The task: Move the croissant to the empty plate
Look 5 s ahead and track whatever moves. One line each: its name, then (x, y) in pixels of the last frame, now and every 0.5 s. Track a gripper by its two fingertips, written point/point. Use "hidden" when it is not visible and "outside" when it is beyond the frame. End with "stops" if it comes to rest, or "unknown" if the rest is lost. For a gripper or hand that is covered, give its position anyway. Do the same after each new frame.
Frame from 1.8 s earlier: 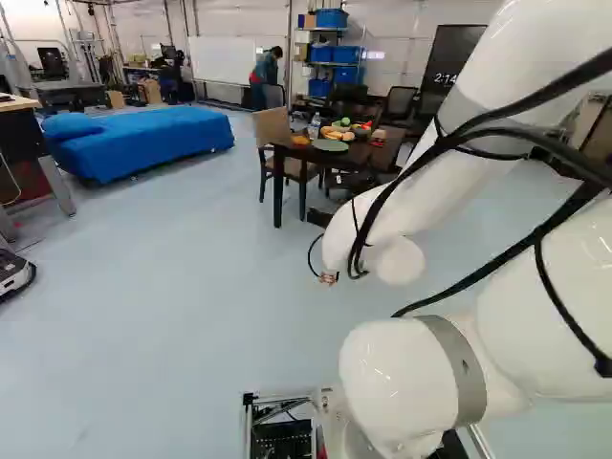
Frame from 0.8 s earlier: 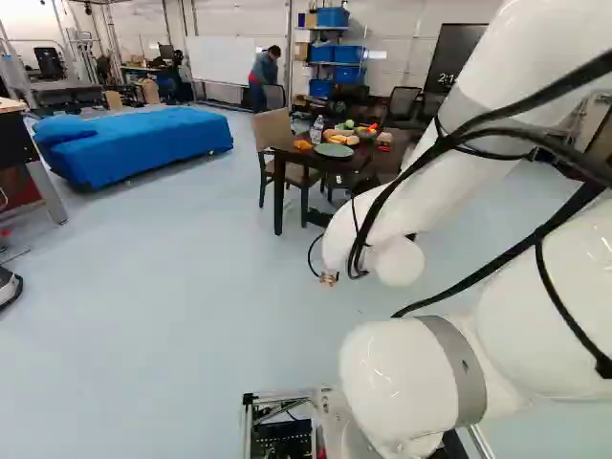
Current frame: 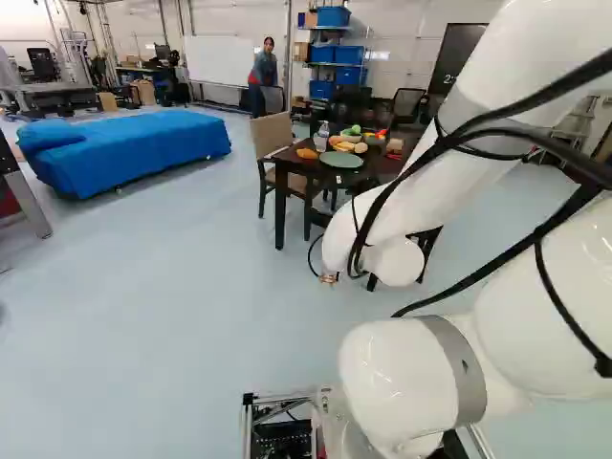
croissant: (307, 153) (312, 159) (317, 164) (322, 169) (328, 175) (323, 182) (314, 189) (317, 197) stops
robot's right gripper: (316, 211)/(357, 210) (316, 211)/(357, 210) (316, 211)/(357, 210) (316, 211)/(357, 210) (316, 211)/(357, 210) (316, 211)/(357, 210) (316, 211)/(357, 210) (316, 211)/(357, 210) (316, 211)/(357, 210) (316, 198)/(357, 198) (314, 184)/(354, 184)

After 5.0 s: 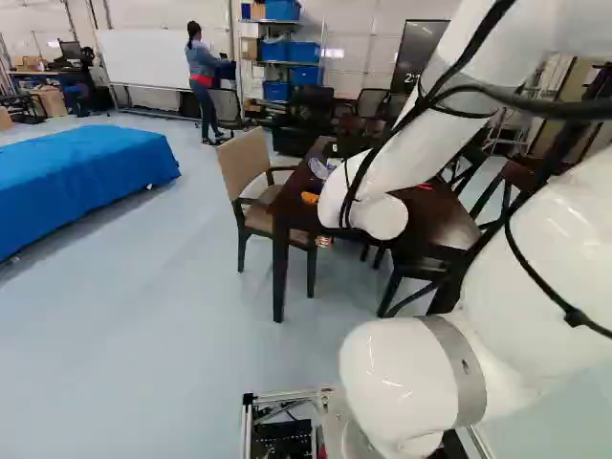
dark blue bin: (226, 71) (217, 61) (217, 42) (219, 34) (223, 44) (223, 58) (222, 72) (219, 80) hidden hidden hidden
robot's right gripper: (314, 184)/(354, 184) (312, 178)/(350, 178) (311, 173)/(347, 174) (309, 172)/(344, 173) (308, 174)/(343, 175) (307, 177)/(341, 177) (306, 180)/(341, 180) (307, 181)/(343, 181) stops

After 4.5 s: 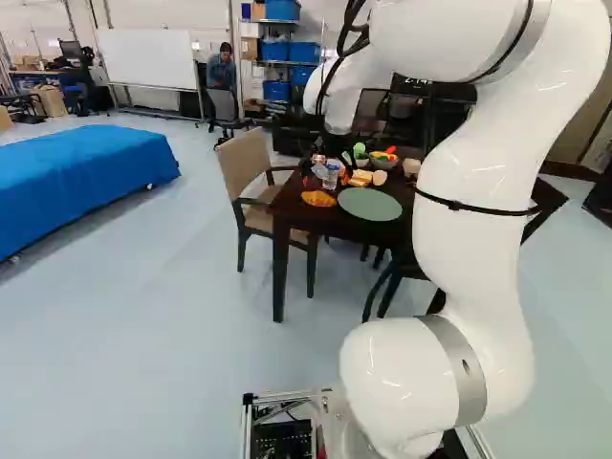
dark blue bin: hidden hidden hidden hidden (221, 82) (220, 56) (219, 38) (219, 25) (222, 15) (227, 10) (232, 9)
robot's right gripper: (308, 185)/(343, 185) (308, 185)/(343, 185) (308, 186)/(343, 185) (309, 188)/(341, 182) (311, 191)/(338, 179) (314, 194)/(334, 176) (317, 195)/(331, 175) (317, 193)/(330, 173) (316, 192)/(329, 172) (315, 200)/(328, 181) (314, 208)/(327, 190)

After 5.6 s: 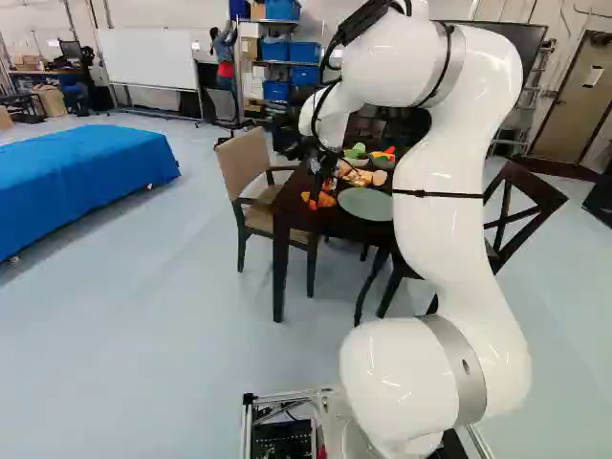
croissant: (318, 199) (318, 199) (318, 199) (318, 199) (318, 199) (318, 199) (318, 197) (320, 189) (332, 188) (348, 192) (363, 194)
robot's right gripper: (314, 209)/(327, 191) (314, 208)/(327, 190) (314, 207)/(327, 189) (315, 207)/(325, 193) (317, 206)/(323, 197) (317, 206)/(323, 197) (317, 203)/(323, 194) (319, 196)/(325, 187) (331, 195)/(338, 185) (345, 198)/(353, 189) (360, 200)/(368, 191)

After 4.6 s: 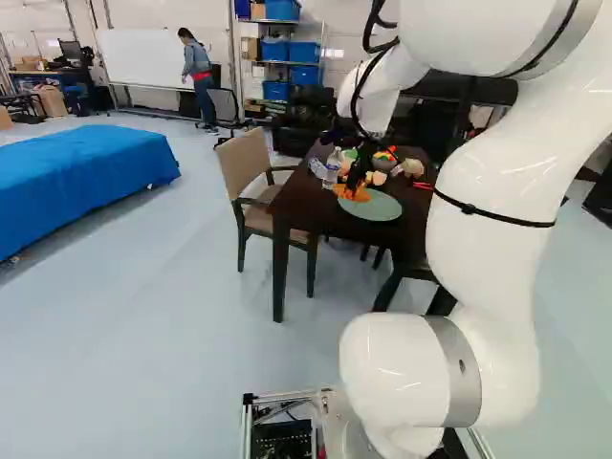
croissant: (351, 193) (366, 194) (381, 194) (383, 198) (382, 204) (378, 208) stops
robot's right gripper: (348, 199)/(356, 190) (363, 200)/(371, 191) (376, 200)/(385, 191) (382, 201)/(392, 194) (378, 206)/(387, 198) (375, 206)/(392, 192) (375, 203)/(394, 186) (377, 194)/(397, 177) (379, 185)/(400, 167) (376, 184)/(397, 166) (367, 186)/(388, 167)

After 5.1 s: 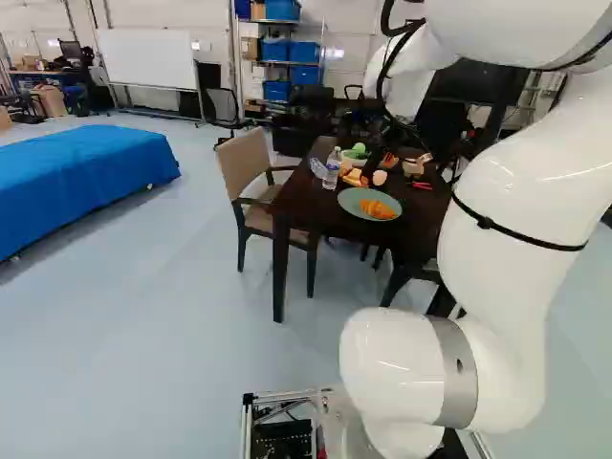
robot's right gripper: (365, 186)/(385, 167) (350, 187)/(372, 169) (337, 187)/(360, 170) (332, 189)/(355, 170) (331, 191)/(355, 172) (330, 194)/(356, 175) (328, 198)/(358, 180) (325, 202)/(359, 187) (322, 206)/(359, 195) (319, 208)/(358, 201) (317, 209)/(358, 206)

